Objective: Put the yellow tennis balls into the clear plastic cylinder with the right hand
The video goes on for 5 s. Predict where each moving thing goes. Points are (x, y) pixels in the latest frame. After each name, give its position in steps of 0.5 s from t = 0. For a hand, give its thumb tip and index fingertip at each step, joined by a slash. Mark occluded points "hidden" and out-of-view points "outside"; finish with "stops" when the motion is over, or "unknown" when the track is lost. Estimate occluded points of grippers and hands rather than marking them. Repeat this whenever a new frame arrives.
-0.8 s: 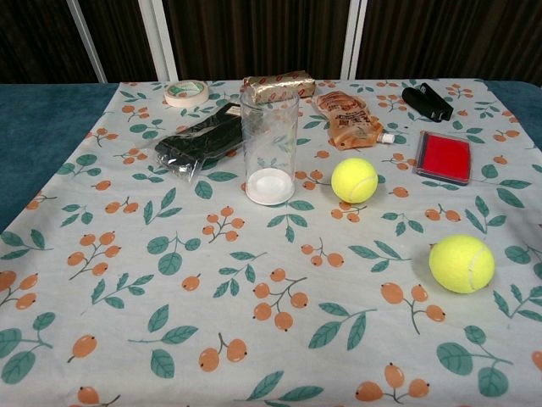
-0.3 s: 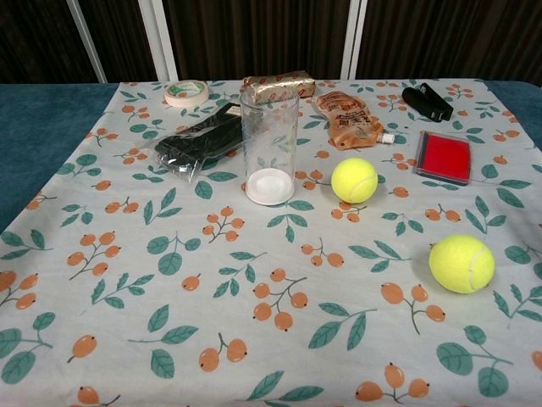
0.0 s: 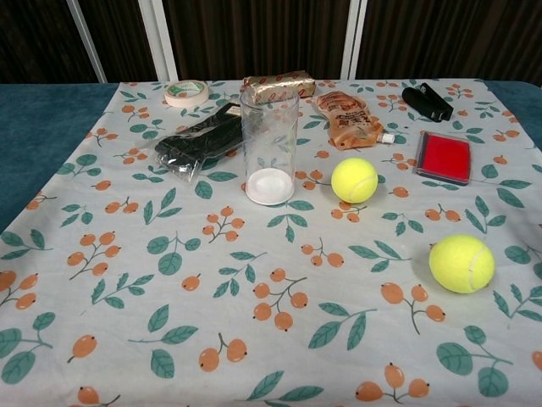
yellow tennis ball: (354, 181) (354, 181) (354, 181) (354, 181) (354, 181) (357, 172) (358, 112) (336, 18) (271, 26) (268, 65) (272, 153)
yellow tennis ball: (462, 264) (462, 264) (462, 264) (456, 263) (433, 263) (416, 262) stops
five-fingered robot hand: outside outside (430, 201)/(407, 128) (382, 212)/(368, 143) (354, 210)/(345, 154) (344, 196)/(338, 153) (344, 131)/(341, 96) (321, 34)/(322, 0) (254, 43)/(260, 9) (253, 85)/(249, 46) (274, 98)/(262, 41)

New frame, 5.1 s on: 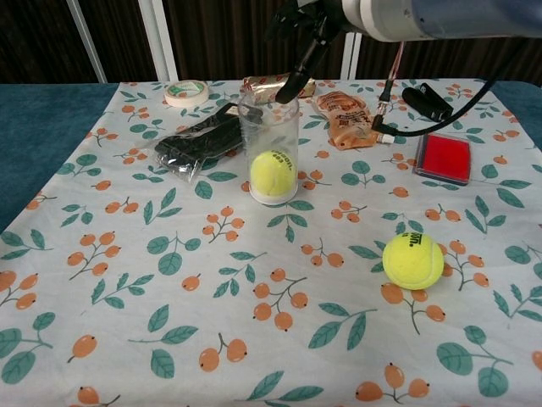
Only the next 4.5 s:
yellow tennis ball: (413, 260) (413, 260) (413, 260) (413, 260) (412, 262) (408, 255) (390, 164) (342, 71) (295, 60) (275, 107)
five-fingered robot hand: (279, 99)/(266, 38) (383, 167)/(354, 93) (428, 241)/(391, 155) (425, 287)/(387, 198) (411, 302)/(377, 222) (399, 283)/(381, 232) (380, 189)/(368, 144) (331, 94)/(324, 49) (282, 81)/(277, 37) (273, 87)/(266, 35)

